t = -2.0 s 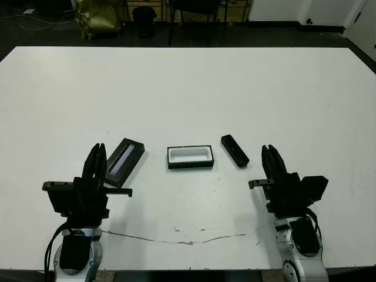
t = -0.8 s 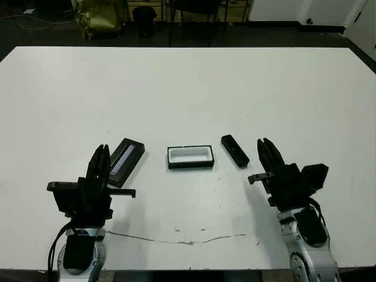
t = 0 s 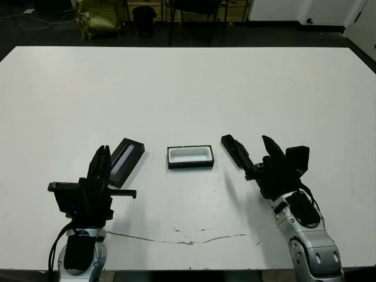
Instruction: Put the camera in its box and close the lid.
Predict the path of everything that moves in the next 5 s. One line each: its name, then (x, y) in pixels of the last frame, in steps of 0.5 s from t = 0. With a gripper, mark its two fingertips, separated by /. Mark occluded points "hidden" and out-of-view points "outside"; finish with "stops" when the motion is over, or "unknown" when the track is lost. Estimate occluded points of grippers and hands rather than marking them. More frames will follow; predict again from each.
small black camera: (235, 150) (235, 150) (235, 150) (235, 150) (235, 150) (235, 150) (237, 150) (237, 151) (251, 129) (231, 109) (209, 119)
right gripper: (234, 140)/(263, 136) (227, 143)/(269, 137) (224, 147)/(262, 141) (221, 148)/(252, 143) (220, 150)/(245, 144) (220, 150)/(241, 142) (227, 146)/(242, 141) (227, 147)/(241, 142) (241, 127)/(254, 119) (221, 112)/(231, 100) (201, 124)/(206, 110)

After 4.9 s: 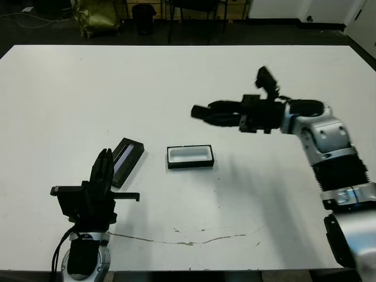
small black camera: (211, 115) (201, 136) (194, 149) (190, 147) (189, 146) (190, 147) (192, 148) (191, 149) (191, 149) stops
left gripper: (105, 149)/(110, 149) (106, 149)/(111, 149) (107, 151)/(112, 150) (109, 153)/(114, 153) stops
right gripper: (203, 120)/(208, 105) (194, 143)/(196, 127) (187, 156)/(187, 140) (183, 155)/(183, 139) (182, 153)/(182, 137) (183, 154)/(183, 138) (184, 155)/(184, 139) (184, 156)/(184, 140) (184, 157)/(184, 140) stops

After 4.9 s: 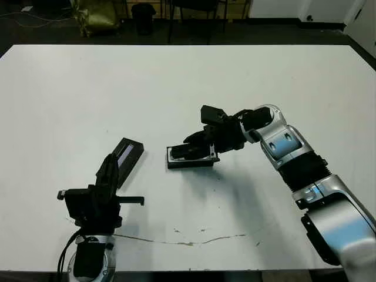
left gripper: (110, 154)/(115, 153) (111, 154)/(116, 154) (112, 154)/(117, 154) (112, 155)/(117, 155) (112, 155)/(117, 155) (112, 155)/(117, 155) (108, 154)/(113, 154) (99, 151)/(104, 151) (91, 149)/(104, 155) (82, 152)/(123, 169) (87, 156)/(129, 170)
right gripper: (184, 158)/(183, 142) (181, 160)/(180, 145) (180, 161)/(179, 146) (177, 169)/(173, 146) (179, 171)/(174, 135) (188, 119)/(202, 84) (225, 125)/(236, 113) (235, 146)/(240, 143) (239, 147)/(244, 146) stops

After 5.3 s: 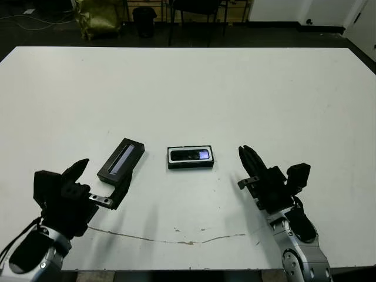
left gripper: (89, 159)/(132, 170) (85, 153)/(127, 167) (92, 160)/(131, 171) (90, 164)/(129, 175) (93, 165)/(133, 176) (96, 166)/(136, 178) (97, 166)/(136, 176) (96, 164)/(133, 173) (101, 163)/(137, 177) (98, 160)/(133, 173) (106, 164)/(132, 173)
right gripper: (239, 147)/(244, 145) (236, 148)/(241, 146) (236, 148)/(240, 147) (235, 148)/(239, 147) (231, 149)/(236, 148) (230, 149)/(234, 148) (230, 150)/(235, 148) (231, 151)/(236, 149) (232, 151)/(237, 149) stops

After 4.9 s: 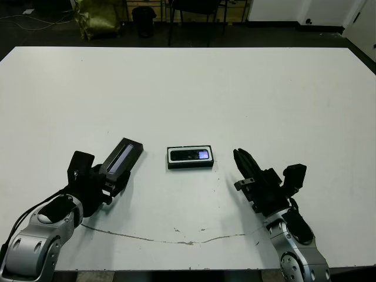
black box lid with purple stripe: (120, 162) (135, 167) (124, 113) (153, 106) (161, 136) (169, 146) (182, 149) (189, 147) (192, 144) (193, 149) (194, 150)
left gripper: (104, 164)/(130, 172) (116, 166)/(140, 180) (105, 107)/(126, 130) (136, 93)/(149, 124) (147, 123)/(154, 150) (154, 132)/(160, 159) (168, 134)/(172, 161) (176, 133)/(179, 159) (178, 128)/(181, 156) (180, 134)/(181, 162) (181, 135)/(182, 163)
right gripper: (234, 150)/(239, 148) (236, 150)/(240, 148) (237, 150)/(241, 149) (240, 149)/(245, 148) (245, 147)/(250, 146) stops

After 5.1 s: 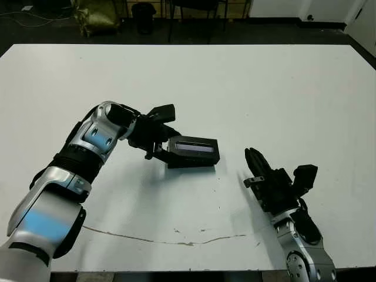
left gripper: (182, 135)/(182, 163) (182, 136)/(182, 163) (177, 136)/(179, 163) (172, 137)/(175, 164) (174, 137)/(177, 164) (177, 137)/(180, 164) (179, 137)/(181, 164) (182, 138)/(179, 165) stops

